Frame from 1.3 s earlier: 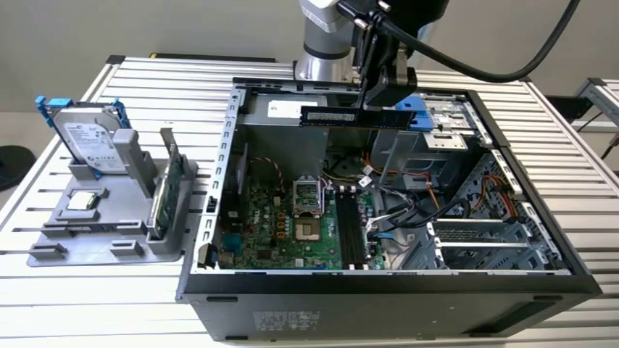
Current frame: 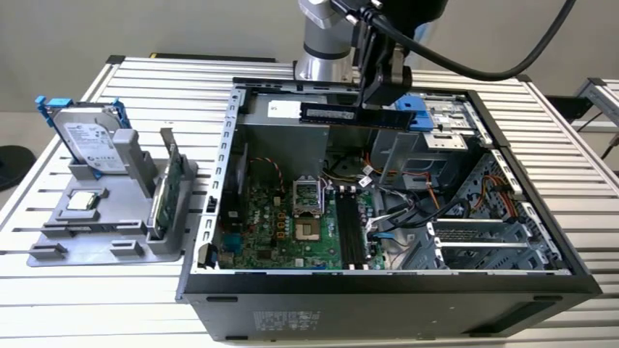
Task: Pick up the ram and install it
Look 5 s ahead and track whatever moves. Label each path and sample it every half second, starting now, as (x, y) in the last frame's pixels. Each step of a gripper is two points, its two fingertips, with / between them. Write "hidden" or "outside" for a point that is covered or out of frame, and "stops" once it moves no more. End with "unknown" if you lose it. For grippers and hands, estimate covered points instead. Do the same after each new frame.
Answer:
black RAM stick: (357, 116) (356, 111) (355, 107) (355, 104) (354, 102) stops
gripper: (362, 120)/(362, 120) (361, 114)/(361, 114) (360, 110)/(360, 110) (360, 107)/(360, 107) (360, 104)/(360, 104) stops

